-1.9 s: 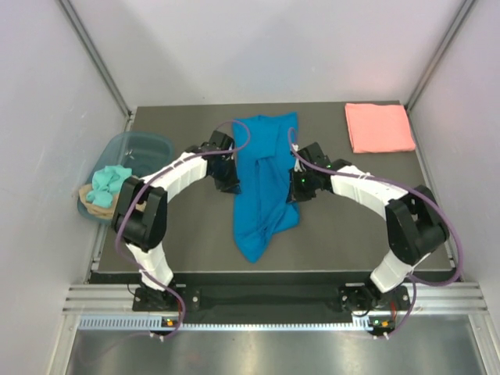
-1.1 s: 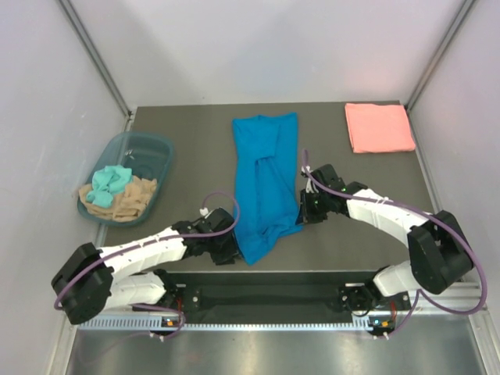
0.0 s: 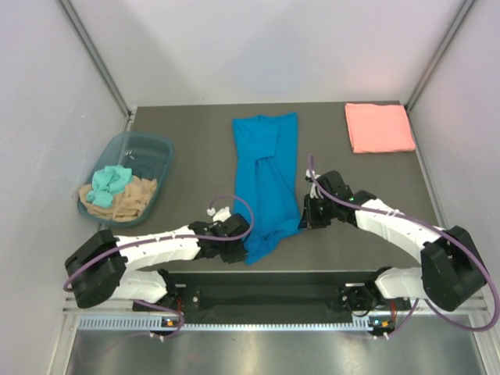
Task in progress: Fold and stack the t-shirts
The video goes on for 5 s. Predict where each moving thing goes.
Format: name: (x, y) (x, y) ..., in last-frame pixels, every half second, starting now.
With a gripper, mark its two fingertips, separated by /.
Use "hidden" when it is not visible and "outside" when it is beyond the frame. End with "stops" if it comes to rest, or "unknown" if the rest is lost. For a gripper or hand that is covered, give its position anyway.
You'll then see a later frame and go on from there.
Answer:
blue t-shirt: (265, 181) (266, 176) (266, 163) (265, 159) stops
robot's left gripper: (246, 257)/(246, 257) (239, 220)/(239, 220) (240, 172)/(240, 172) (242, 156)/(242, 156) (239, 153)/(239, 153) (230, 148)/(240, 142) (226, 168)/(237, 163) (228, 190)/(239, 185) (231, 190)/(235, 188) (231, 186)/(231, 186) (227, 184)/(227, 184)
robot's right gripper: (299, 228)/(299, 228) (295, 213)/(295, 213) (288, 169)/(288, 169) (290, 156)/(290, 156) (292, 153)/(292, 153) (291, 140)/(296, 141) (295, 166)/(306, 166) (294, 190)/(301, 190) (290, 193)/(295, 193) (292, 195)/(292, 195) (290, 200)/(295, 198)

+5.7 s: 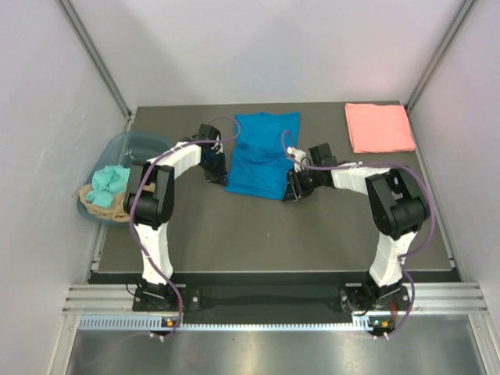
robot's left gripper: (227, 184)/(227, 184) (227, 184)/(227, 184) (227, 184)/(227, 184) (227, 184)/(227, 184) (227, 184)/(227, 184) (227, 184)/(227, 184) (227, 185)/(227, 185) (223, 210)/(232, 207) (224, 159)/(235, 159) (225, 159)/(236, 160) (231, 159)/(232, 159)
robot's right gripper: (283, 201)/(286, 199) (286, 196)/(288, 195) (285, 197)/(289, 195) (287, 197)/(289, 196) (288, 197)/(288, 197) (295, 197)/(295, 197) (297, 199)/(297, 199) (295, 206)/(301, 203) (286, 167)/(293, 164) (286, 167)/(293, 165) (286, 161)/(292, 159)

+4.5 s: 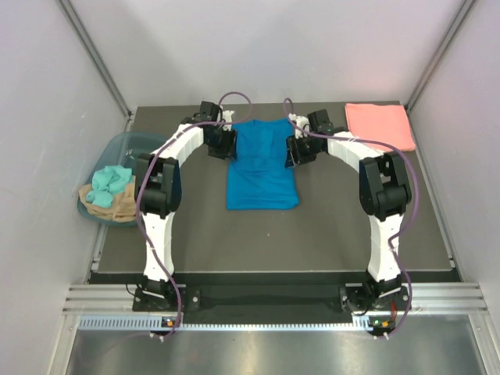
robot's left gripper: (226, 158)/(236, 159) (231, 159)/(232, 159) (231, 159)/(231, 159) (228, 157)/(228, 157) (216, 152)/(226, 151) (225, 173)/(235, 171) (217, 192)/(227, 189) (226, 189)/(235, 186) (220, 197)/(231, 193) (220, 200)/(231, 197) (227, 201)/(227, 201)
robot's right gripper: (286, 167)/(293, 164) (286, 162)/(292, 160) (289, 163)/(289, 163) (289, 160)/(289, 160) (287, 150)/(295, 148) (282, 192)/(284, 192) (286, 201)/(290, 201) (283, 194)/(287, 194) (287, 190)/(297, 189) (288, 193)/(297, 194) (286, 202)/(289, 202)

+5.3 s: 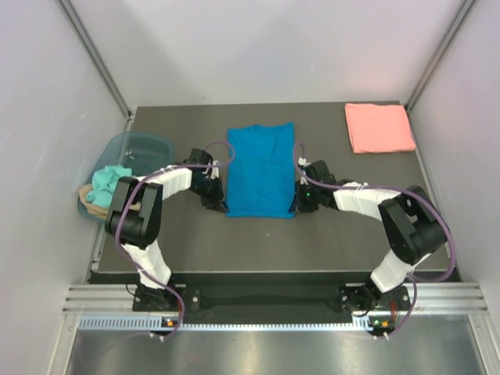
blue t-shirt: (261, 171) (261, 181) (261, 181) (261, 181) (265, 188) (270, 196) (272, 200) stops
robot's left gripper: (228, 211)/(228, 211) (219, 231)/(229, 227) (222, 233)/(232, 229) (229, 231)/(230, 231) (232, 233)/(232, 233) (235, 240)/(235, 240) (233, 246)/(240, 245) (237, 251)/(243, 250) (240, 248)/(243, 247) stops
robot's right gripper: (291, 211)/(291, 211) (294, 222)/(301, 222) (295, 227)/(303, 227) (293, 225)/(297, 225) (297, 225)/(297, 225) (306, 243)/(306, 243) (308, 244)/(308, 244) stops

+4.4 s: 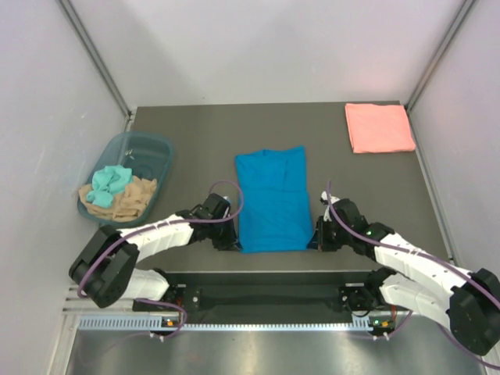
blue t-shirt: (273, 202) (273, 202) (273, 202) (272, 191) (271, 179) (270, 168) (269, 162) (269, 162) (269, 164) (270, 170) (272, 177)
robot's left gripper: (241, 248)/(241, 248) (243, 247)/(243, 247) (244, 242)/(244, 242) (244, 213)/(244, 213) (242, 162)/(242, 162) (238, 142)/(238, 142) (241, 134)/(243, 132) (234, 134)/(241, 130) (241, 172)/(248, 169) (242, 185)/(250, 181) (246, 175)/(255, 171)
robot's right gripper: (309, 246)/(309, 246) (309, 247)/(309, 247) (309, 244)/(309, 244) (303, 222)/(303, 222) (301, 171)/(301, 171) (289, 153)/(289, 153) (291, 142)/(294, 142) (293, 145)/(300, 146) (292, 188)/(298, 188) (300, 200)/(300, 200) (303, 198)/(312, 197)

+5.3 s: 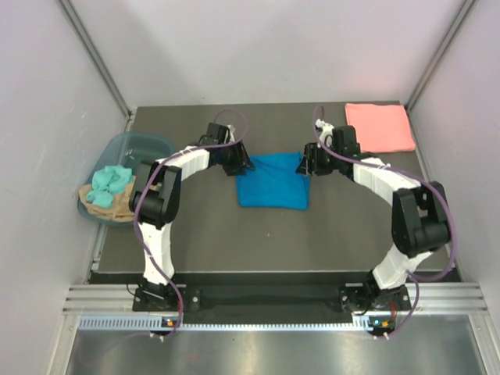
robot's left gripper: (246, 172)/(255, 168) (244, 158)/(252, 154) (247, 157)/(255, 152) (246, 155)/(254, 151) (248, 149)/(258, 143) (236, 172)/(247, 167) (241, 182)/(247, 179) (241, 183)/(244, 182) (240, 158)/(249, 153) (242, 161)/(248, 157) (247, 157)/(247, 156)
robot's right gripper: (297, 171)/(307, 170) (293, 170)/(300, 169) (294, 161)/(299, 161) (303, 158)/(303, 158) (303, 155)/(306, 157) (301, 164)/(314, 164) (300, 172)/(307, 172) (295, 171)/(297, 171) (299, 171)/(301, 172) (293, 165)/(299, 170) (292, 155)/(300, 160)

